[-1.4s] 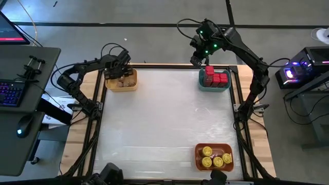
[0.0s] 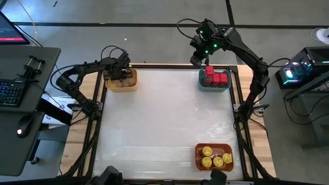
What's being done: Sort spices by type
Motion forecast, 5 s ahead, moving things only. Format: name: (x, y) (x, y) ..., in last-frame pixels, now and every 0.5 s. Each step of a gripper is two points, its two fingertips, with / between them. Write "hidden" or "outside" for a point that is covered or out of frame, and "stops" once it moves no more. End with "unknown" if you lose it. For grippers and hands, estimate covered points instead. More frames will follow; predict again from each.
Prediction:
grey-capped spice jar: (122, 79) (137, 82) (153, 85) (168, 88) (171, 86) (171, 86) (169, 83) (169, 82) (169, 82) (169, 82) (172, 79)
robot's left gripper: (118, 79)/(122, 78) (121, 64)/(126, 64) (151, 69)/(155, 71) (169, 85)/(172, 88) (172, 82)/(175, 87) (173, 81)/(176, 86) (171, 77)/(174, 81) (171, 77)/(174, 82) (171, 75)/(175, 80) (171, 75)/(175, 80) (167, 73)/(171, 81)
robot's right gripper: (191, 59)/(191, 59) (187, 54)/(187, 54) (183, 55)/(183, 55) (180, 75)/(181, 73) (178, 86)/(176, 78) (176, 87)/(174, 79) (173, 85)/(171, 76) (173, 83)/(171, 75) (173, 82)/(172, 74) (172, 81)/(171, 75) (174, 80)/(172, 74)

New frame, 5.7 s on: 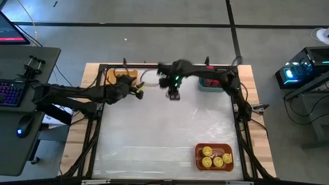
grey-capped spice jar: (169, 94) hidden hidden (166, 109) (166, 109) (166, 109) (166, 109) hidden hidden hidden hidden
robot's left gripper: (137, 78)/(144, 83) (135, 71)/(141, 75) (135, 71)/(142, 76) (129, 74)/(136, 79) (144, 78)/(150, 83) (167, 96)/(171, 102) (164, 101)/(168, 107) (164, 104)/(168, 111) (166, 106)/(167, 109) (146, 75)/(148, 78) (119, 73)/(123, 74)
robot's right gripper: (171, 92)/(170, 88) (170, 109)/(169, 104) (169, 112)/(167, 103) (169, 102)/(168, 92) (178, 82)/(180, 72) (189, 68)/(194, 59) (190, 68)/(195, 59) (190, 68)/(195, 59) (190, 68)/(195, 59) (189, 67)/(194, 58) (188, 66)/(192, 56)

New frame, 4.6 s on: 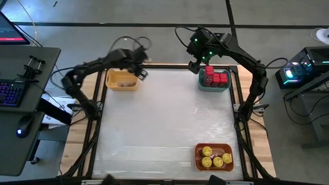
robot's left gripper: (137, 70)/(140, 72) (116, 72)/(121, 73) (110, 80)/(114, 79) (110, 82)/(115, 82) (109, 83)/(116, 83) (111, 75)/(118, 75) (117, 73)/(117, 73) (115, 74)/(115, 74) (114, 77)/(114, 77) (114, 80)/(114, 80) (127, 75)/(127, 75)

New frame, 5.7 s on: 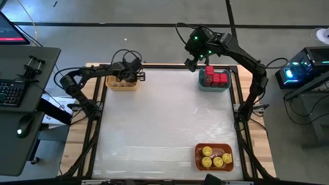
robot's left gripper: (134, 79)/(134, 79) (129, 75)/(129, 75) (130, 77)/(130, 77) (134, 80)/(134, 80) (132, 73)/(132, 73) (147, 64)/(147, 64) (152, 66)/(152, 66) (135, 80)/(135, 80) (131, 89)/(131, 89) (132, 95)/(132, 95) (126, 90)/(126, 90)
robot's right gripper: (184, 64)/(190, 55) (184, 64)/(190, 55) (184, 63)/(189, 54) (184, 63)/(189, 54) (184, 63)/(189, 54) (194, 72)/(197, 65) (210, 86)/(210, 86) (202, 82)/(202, 82) (201, 81)/(201, 81) (205, 86)/(205, 86) (210, 94)/(210, 94)

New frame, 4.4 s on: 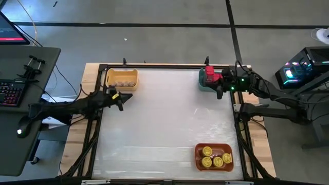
robot's left gripper: (133, 94)/(133, 95) (126, 90)/(126, 90) (126, 90)/(126, 90) (126, 90)/(126, 90) (126, 90)/(126, 90) (127, 91)/(127, 91) (127, 91)/(127, 91) (127, 91)/(127, 91) (128, 94)/(128, 94) (129, 97)/(129, 97) (129, 97)/(129, 97)
robot's right gripper: (205, 83)/(205, 83) (210, 94)/(210, 94) (203, 96)/(203, 96) (202, 99)/(202, 99) (201, 105)/(201, 105) (203, 106)/(203, 106) (208, 104)/(208, 104) (207, 107)/(207, 107) stops

